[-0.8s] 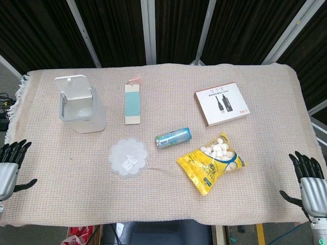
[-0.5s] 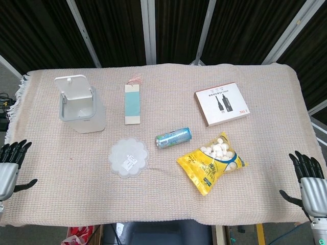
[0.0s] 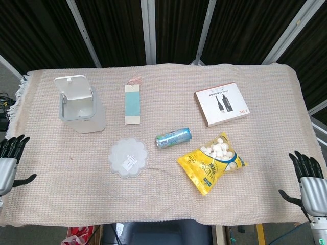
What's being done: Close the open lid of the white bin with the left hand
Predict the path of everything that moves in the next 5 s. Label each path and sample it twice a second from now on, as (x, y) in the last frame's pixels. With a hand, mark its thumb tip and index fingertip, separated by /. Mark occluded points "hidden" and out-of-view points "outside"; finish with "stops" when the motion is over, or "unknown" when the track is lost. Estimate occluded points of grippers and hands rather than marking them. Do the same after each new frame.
white bin lid: (74, 87) (74, 87) (74, 87) (74, 87) (74, 88) (75, 91) (76, 98) (77, 103) stops
left robot hand: (36, 175)/(29, 138) (34, 140)/(26, 106) (42, 106)/(43, 81) (53, 86)/(54, 68) (63, 84)/(66, 73) (66, 93)/(73, 85) (65, 106)/(74, 100) (65, 116)/(74, 110) (66, 116)/(76, 110) (68, 112)/(75, 97) (55, 153)/(46, 116)

